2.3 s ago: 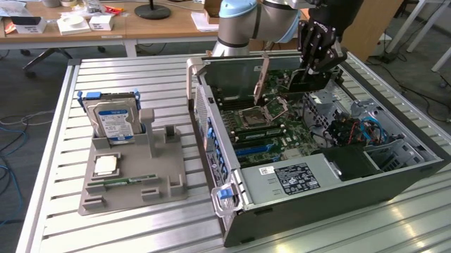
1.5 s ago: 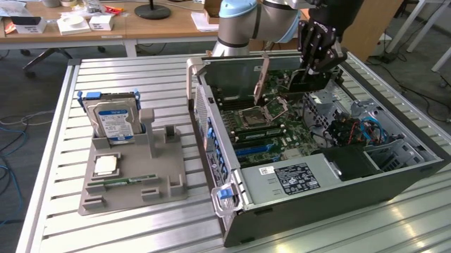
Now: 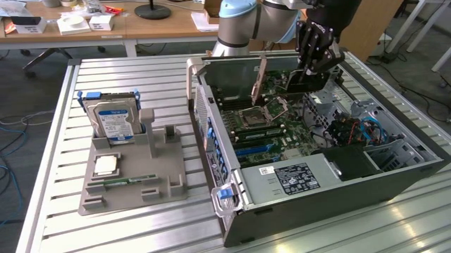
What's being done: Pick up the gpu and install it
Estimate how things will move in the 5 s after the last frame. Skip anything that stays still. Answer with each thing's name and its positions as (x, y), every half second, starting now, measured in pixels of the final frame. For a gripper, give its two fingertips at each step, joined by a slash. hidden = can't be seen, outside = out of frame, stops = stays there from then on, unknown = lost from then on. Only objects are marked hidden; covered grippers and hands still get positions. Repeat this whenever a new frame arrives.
graphics card: (290, 81) (287, 81) (284, 82) (280, 83) (279, 83) (279, 84) (278, 86) (278, 87) (278, 89) (277, 91) (277, 94)
gripper: (300, 75)/(304, 80) (298, 76)/(301, 81) (293, 77)/(296, 82) (291, 77)/(294, 82) (290, 78)/(293, 83) (289, 79)/(293, 84) (289, 80)/(292, 86) (289, 82)/(292, 88) (289, 84)/(292, 89) (288, 86)/(291, 91) (287, 89)/(290, 94)

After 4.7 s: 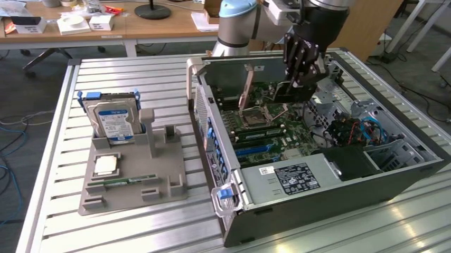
graphics card: (277, 92) (276, 95) (276, 97) (276, 97) (277, 99) (277, 101) (277, 103) (276, 106) (275, 107) stops
gripper: (288, 87)/(291, 92) (287, 90)/(290, 95) (286, 91)/(290, 96) (287, 92)/(290, 97) (289, 94)/(292, 99) (288, 95)/(291, 101) (287, 98)/(290, 104) (286, 101)/(289, 107) (285, 103)/(288, 108) stops

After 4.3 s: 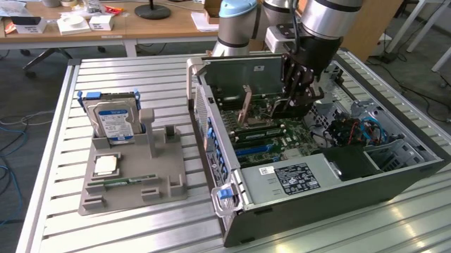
graphics card: (275, 108) (275, 110) (274, 111) (274, 112) (274, 112) (273, 113) (273, 114) stops

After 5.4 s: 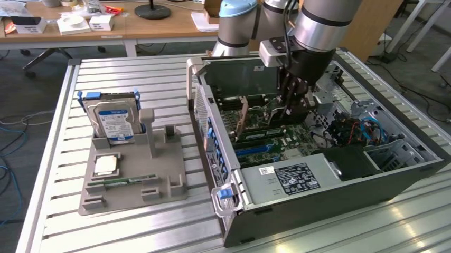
graphics card: (271, 117) (270, 119) (269, 121) (269, 122) (268, 122) (268, 123) (268, 124) (268, 125) stops
gripper: (282, 111)/(285, 117) (281, 113)/(284, 119) (281, 114)/(284, 120) (281, 115)/(284, 120) (280, 116)/(283, 122) (280, 118)/(283, 123) (279, 118)/(282, 123) (279, 118)/(281, 124) (279, 120)/(282, 125) stops

